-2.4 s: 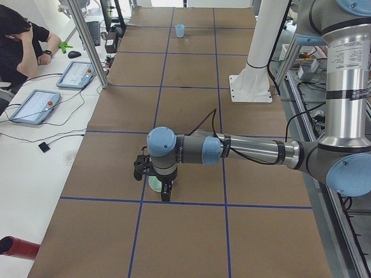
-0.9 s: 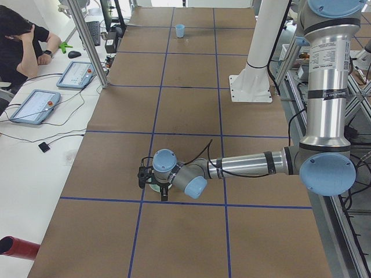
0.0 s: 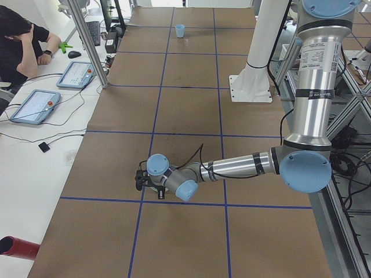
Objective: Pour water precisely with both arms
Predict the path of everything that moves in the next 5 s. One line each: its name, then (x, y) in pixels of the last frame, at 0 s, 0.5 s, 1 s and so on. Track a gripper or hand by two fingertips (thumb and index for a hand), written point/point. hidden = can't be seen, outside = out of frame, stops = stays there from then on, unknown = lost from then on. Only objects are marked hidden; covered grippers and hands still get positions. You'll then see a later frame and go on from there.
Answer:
light green bowl: (160, 183) (156, 168) (153, 152) (155, 126) (157, 99) (160, 77) (166, 83) stops
robot's left gripper: (162, 195)/(162, 183) (164, 184)/(164, 183) (156, 157)/(156, 156) (152, 108)/(152, 107) (163, 82)/(163, 81) (166, 84)/(166, 84) (170, 87)/(170, 87) (168, 86)/(166, 81) (164, 82)/(158, 72) (165, 83)/(160, 73) (166, 85)/(160, 75)
robot's right gripper: (185, 5)/(185, 1) (184, 5)/(184, 1) (184, 4)/(184, 0) (183, 4)/outside (182, 4)/outside (182, 4)/outside (182, 4)/(182, 0) (180, 3)/outside (182, 5)/(183, 0) (186, 16)/(189, 10) (188, 25)/(191, 19)

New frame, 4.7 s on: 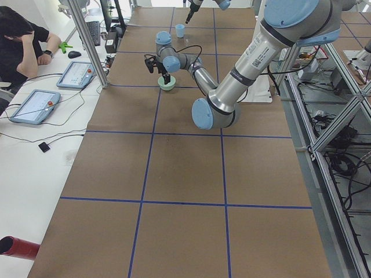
robot's right gripper: (187, 22)/(190, 16) (187, 26)/(190, 19) (187, 28)/(190, 22) (185, 29)/(188, 22) (184, 33)/(187, 26) (183, 37)/(185, 30) (182, 36)/(185, 29) (180, 34)/(183, 27) (179, 33)/(182, 27) (178, 34)/(181, 27) (174, 32)/(176, 27)

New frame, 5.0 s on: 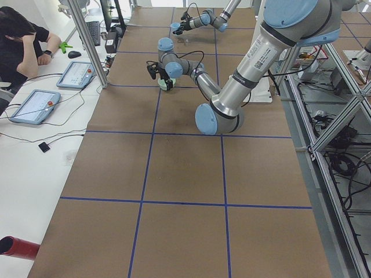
light blue cup: (176, 28) (168, 27) (161, 26) (164, 36) (168, 47) (171, 56) (172, 63) (173, 68) stops
hand on the left: (15, 38)/(31, 28) (16, 38)/(31, 28) (16, 38)/(32, 29) (21, 36)/(34, 30) (28, 34)/(37, 31) (33, 35)/(40, 34) (38, 40)/(44, 42) (41, 43)/(47, 46) (42, 43)/(49, 47) stops
robot's left gripper: (168, 90)/(162, 80) (167, 89)/(162, 78) (165, 97)/(162, 85) (163, 107)/(162, 94) (159, 116)/(159, 102) (159, 118)/(159, 104) stops
robot's right gripper: (174, 32)/(176, 27) (166, 30)/(168, 25) (161, 32)/(159, 27) (162, 41)/(157, 36) (169, 55)/(164, 51) (178, 62)/(172, 58) (180, 68)/(174, 64) (178, 74)/(172, 69) (178, 77)/(173, 71) (180, 73)/(174, 67) (180, 72)/(174, 66)

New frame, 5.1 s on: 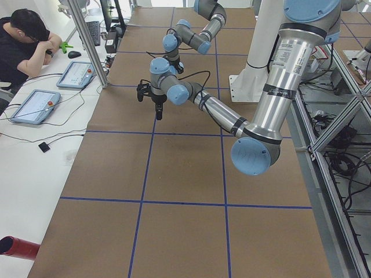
light blue cup: (173, 71) (174, 67) (174, 58) (172, 46) (170, 35) (173, 30) (176, 25) (178, 21) (179, 22) (180, 23) (181, 25)
robot's right gripper: (180, 72)/(174, 66) (181, 71)/(175, 65) (182, 61)/(175, 55) (178, 54)/(172, 49) (172, 41)/(168, 36) (169, 23)/(170, 18) (173, 22)/(176, 17) (176, 24)/(179, 20) (178, 27)/(179, 23) stops

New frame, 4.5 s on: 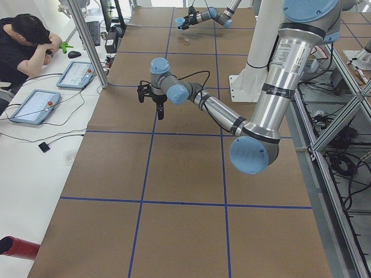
hand on the left: (45, 46)/(52, 49) (45, 46)/(52, 49) (45, 46)/(52, 49) (45, 46)/(52, 49) (45, 45)/(52, 49) (45, 42)/(52, 47) (35, 35)/(42, 39) (33, 33)/(39, 37) stops
robot's left gripper: (160, 119)/(159, 106) (160, 119)/(159, 106) (160, 119)/(159, 106) (160, 119)/(159, 106) (160, 119)/(159, 106) (160, 119)/(159, 106) (160, 119)/(159, 106) (160, 119)/(159, 106) (159, 115)/(159, 102) (159, 98)/(158, 85) (164, 83)/(163, 72)
robot's right gripper: (179, 27)/(180, 22) (180, 29)/(181, 24) (180, 30)/(181, 25) (181, 29)/(181, 24) (181, 29)/(182, 24) (181, 29)/(182, 23) (181, 28)/(182, 22) (180, 25)/(181, 19) (177, 16)/(177, 10) (170, 5)/(170, 0) (171, 2)/outside

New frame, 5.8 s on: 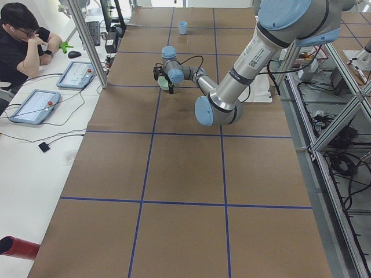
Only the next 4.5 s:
light green bowl: (167, 83) (168, 82) (169, 80) (165, 84) (166, 99) (173, 120) (182, 132) (190, 141) (197, 144) (199, 147)
robot's left gripper: (172, 93)/(171, 84) (172, 90)/(172, 86) (170, 85)/(170, 85) (165, 83)/(165, 83) (167, 105)/(167, 105) (173, 131)/(173, 131) (183, 142)/(183, 142) (192, 148)/(192, 148) (200, 151)/(200, 150) (202, 154)/(201, 144)

